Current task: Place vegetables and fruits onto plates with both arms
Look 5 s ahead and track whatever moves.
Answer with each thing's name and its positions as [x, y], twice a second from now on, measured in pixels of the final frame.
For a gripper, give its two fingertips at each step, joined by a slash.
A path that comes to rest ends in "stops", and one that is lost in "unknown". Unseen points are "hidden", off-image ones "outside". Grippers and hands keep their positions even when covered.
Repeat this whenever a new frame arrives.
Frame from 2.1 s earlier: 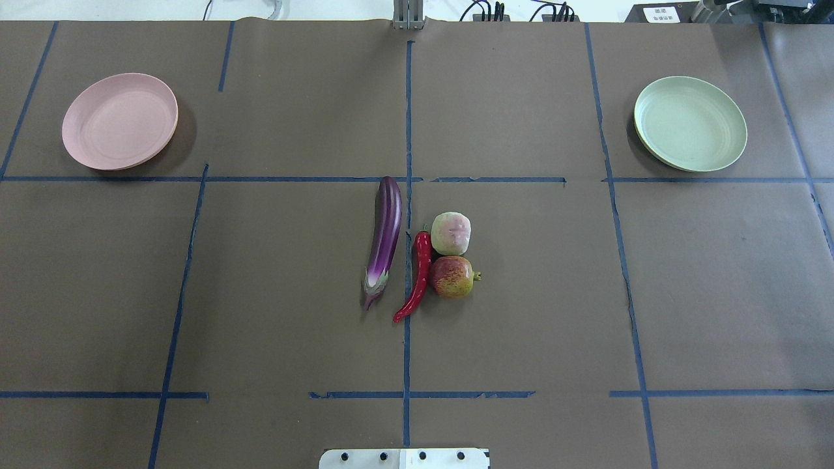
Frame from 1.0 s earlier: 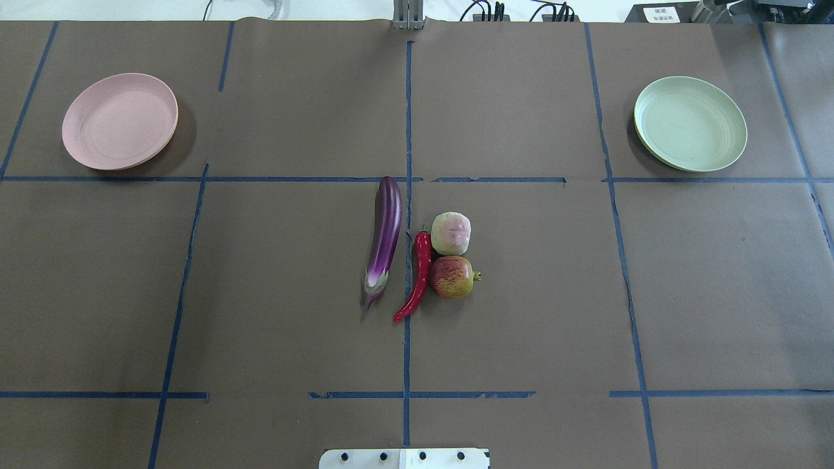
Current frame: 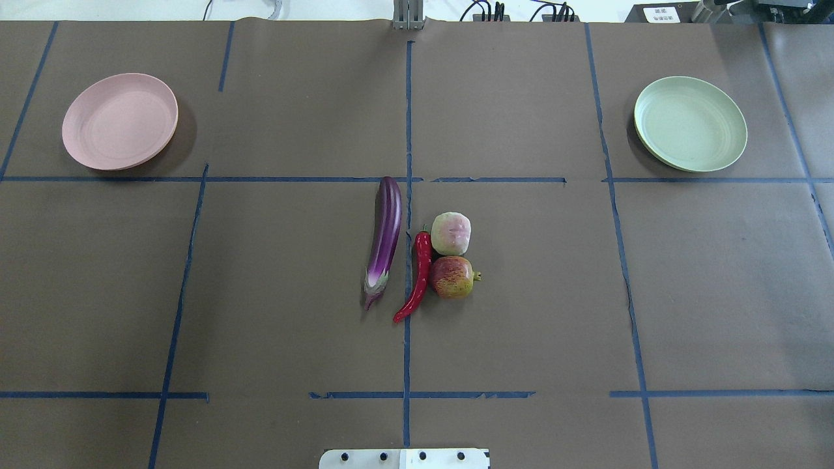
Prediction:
red pomegranate: [452, 276] [452, 276] [452, 276] [452, 276] [452, 276] [452, 276] [453, 276] [458, 273] [508, 263] [604, 196] [683, 132]
robot's left gripper: outside outside outside outside outside outside outside outside outside [137, 197]/[183, 193] [283, 239]/[329, 237]
robot's right gripper: outside [823, 222]/outside [620, 199]/[668, 210] [463, 248]/[514, 265] [429, 271]/[480, 286] [428, 275]/[477, 288] [428, 271]/[475, 282] [436, 267]/[478, 276] [482, 262]/[530, 271] [573, 193]/[623, 192] [661, 130]/[708, 122]

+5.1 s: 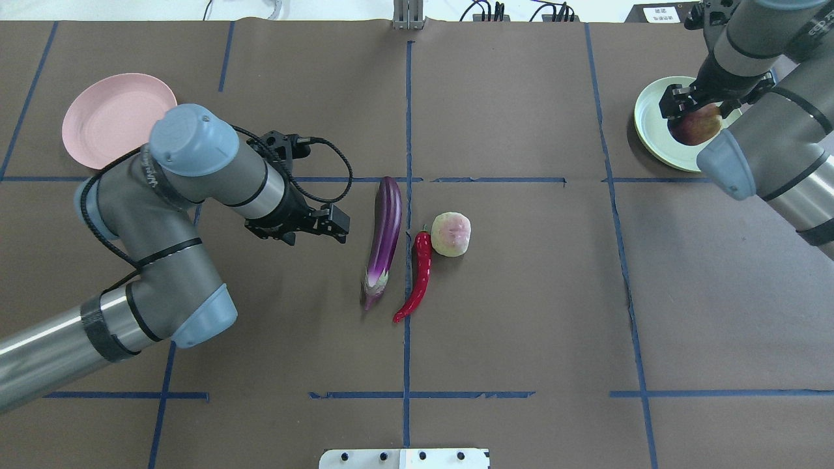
purple eggplant: [384, 241] [384, 241] [384, 241] [388, 242] [350, 199] [265, 137] [157, 93] [109, 88] [106, 102] stops
red pomegranate: [695, 122] [718, 129] [723, 137] [724, 139] [725, 139] hidden [725, 139] stops
robot's left gripper: [295, 241]/[342, 239] [331, 241]/[378, 241] [359, 240]/[403, 243] [377, 245]/[406, 247] [369, 220]/[385, 221] [260, 142]/[277, 141] [147, 96]/[164, 97] [93, 93]/[113, 96] [81, 91]/[128, 97] [83, 92]/[132, 98] [109, 95]/[157, 99]
robot's right gripper: [671, 124]/[716, 117] [698, 129]/[738, 123] [703, 133]/[750, 126] [698, 127]/[745, 121] [657, 135]/[702, 140] [553, 177]/[601, 190] [478, 208]/[527, 220] [458, 222]/[508, 232] [443, 225]/[492, 233] [424, 225]/[472, 233] [426, 229]/[473, 236]

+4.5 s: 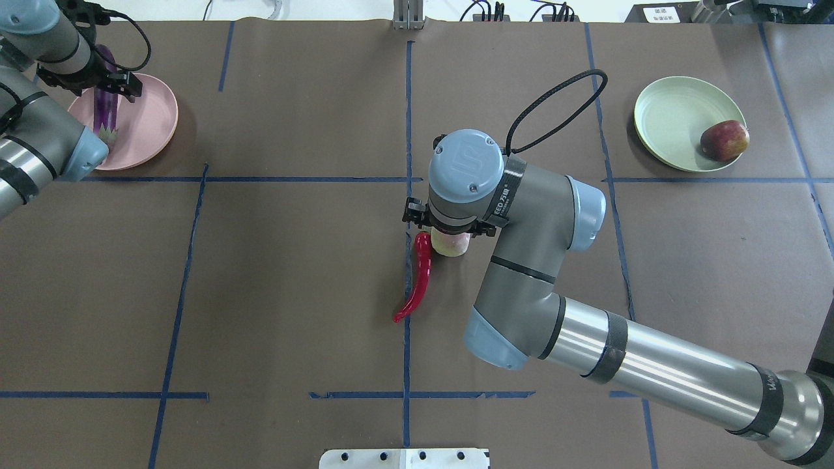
red chili pepper: [418, 276] [418, 276] [424, 272] [429, 269] [427, 270] [426, 271] [425, 272] [425, 272] [407, 257] [361, 217] [315, 178]
pale green-pink peach: [451, 233] [451, 233] [466, 219] [495, 198] [579, 154] [656, 115] [691, 103] stops
robot's left gripper: [83, 92]/[132, 98] [111, 96]/[159, 99] [189, 127]/[235, 124] [265, 172]/[309, 159] [336, 230]/[382, 217] [390, 251]/[438, 248] [402, 250]/[449, 262] [405, 248]/[446, 267] [423, 247]/[460, 264] [434, 253]/[452, 261] [394, 191]/[409, 195]
robot's right gripper: [423, 225]/[472, 233] [426, 230]/[473, 237] [433, 230]/[473, 236] [473, 193]/[510, 199] [561, 144]/[598, 146] [638, 113]/[675, 114] [675, 108]/[712, 110] [672, 103]/[722, 102] [665, 94]/[715, 94] [663, 93]/[713, 94] [649, 91]/[702, 94]

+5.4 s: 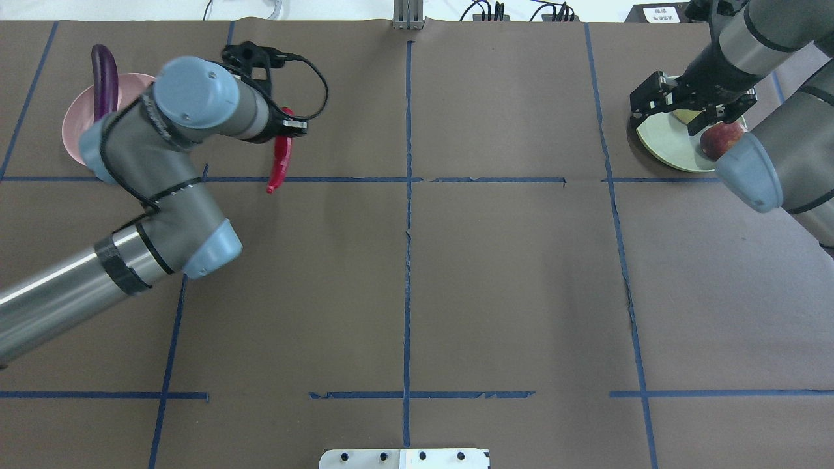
red chili pepper: [281, 149] [216, 135] [151, 121] [137, 118] stops
robot's left gripper: [278, 131]/[294, 132] [138, 94]/[155, 92] [118, 91]/[141, 88] [106, 91]/[154, 86] [30, 123]/[79, 126] outside outside outside outside outside outside
robot's right gripper: [632, 125]/[685, 131] [606, 161]/[658, 168] [600, 166]/[653, 172] [623, 182]/[677, 188] [720, 205]/[778, 210] outside outside outside outside outside outside

